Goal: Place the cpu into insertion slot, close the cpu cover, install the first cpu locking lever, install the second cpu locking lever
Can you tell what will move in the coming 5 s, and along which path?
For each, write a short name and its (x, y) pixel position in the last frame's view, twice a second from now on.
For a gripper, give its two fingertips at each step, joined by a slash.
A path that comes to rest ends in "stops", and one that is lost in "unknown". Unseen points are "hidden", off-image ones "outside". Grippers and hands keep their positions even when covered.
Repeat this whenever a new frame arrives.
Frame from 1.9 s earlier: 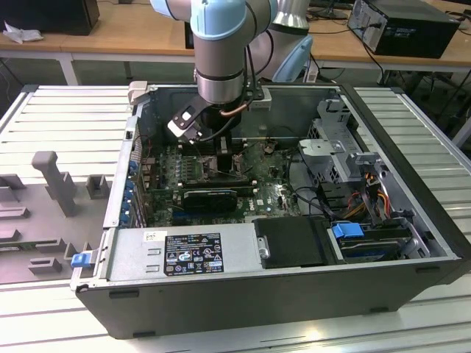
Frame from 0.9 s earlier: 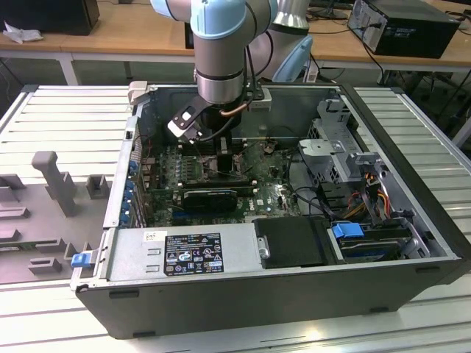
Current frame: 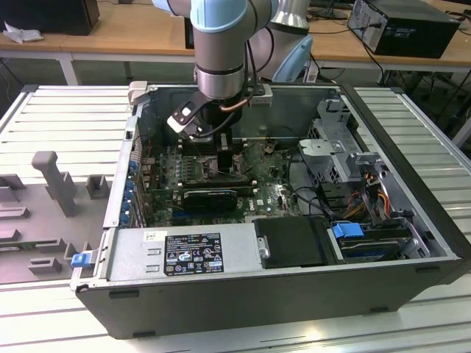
gripper: (224, 174)/(222, 157) (224, 171)/(222, 155) (224, 166)/(223, 162) (224, 164)/(224, 164) (224, 163)/(224, 163) (224, 162)/(224, 162) (227, 156)/(227, 156) (227, 142)/(227, 142) (233, 142)/(233, 141) (237, 142)/(237, 142) (239, 143)/(239, 142)

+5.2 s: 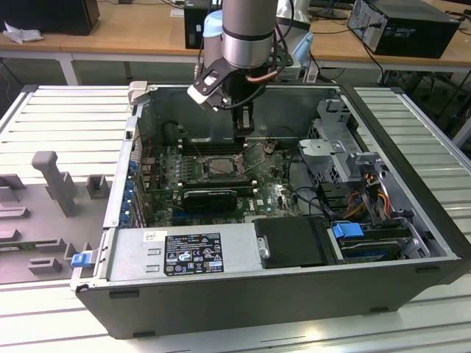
metal CPU socket cover: (252, 157) (252, 157) (252, 157) (252, 157) (252, 157) (252, 157) (252, 157) (245, 155) (235, 158) (222, 166) (222, 167)
gripper: (239, 143)/(239, 143) (244, 144)/(244, 144) (256, 144)/(256, 144) (262, 144)/(262, 144) (266, 145)/(266, 145) (271, 146)/(271, 146) (272, 151)/(272, 151) (264, 153)/(263, 153) (254, 153)/(254, 153) (238, 154)/(237, 154) (233, 158)/(233, 158)

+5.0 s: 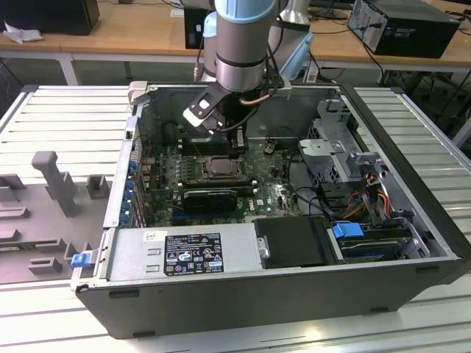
gripper: (233, 158)/(233, 158) (229, 159)/(228, 159) (224, 159)/(224, 159) (222, 159)/(222, 159) (223, 155)/(223, 155) (223, 145)/(223, 145) stops

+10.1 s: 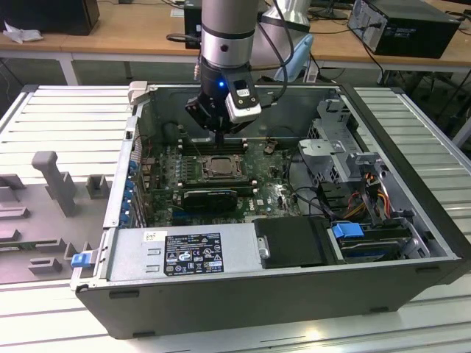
wire CPU locking lever: (192, 143) (192, 143) (192, 143) (192, 143) (192, 143) (192, 143) (192, 143) (192, 143) (196, 144) (203, 146) (210, 148)
gripper: (220, 146)/(219, 146) (219, 146)/(219, 146) (219, 146)/(219, 146) (211, 147)/(211, 147) (199, 148)/(199, 148) (193, 147)/(192, 147) (187, 146)/(187, 146) (183, 146)/(182, 146) (182, 142)/(182, 142) (185, 140)/(185, 140) (199, 139)/(198, 139)

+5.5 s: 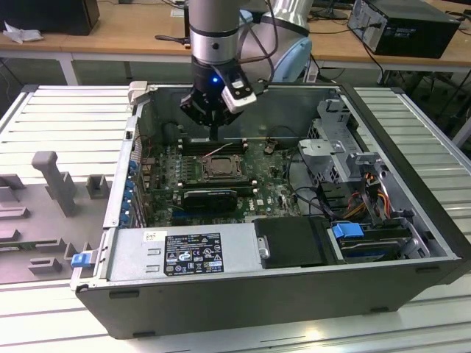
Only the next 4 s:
gripper: (213, 139)/(213, 139) (216, 140)/(216, 140) (219, 144)/(218, 144) (221, 147)/(221, 147) (223, 148)/(223, 148) (225, 149)/(225, 149) stops

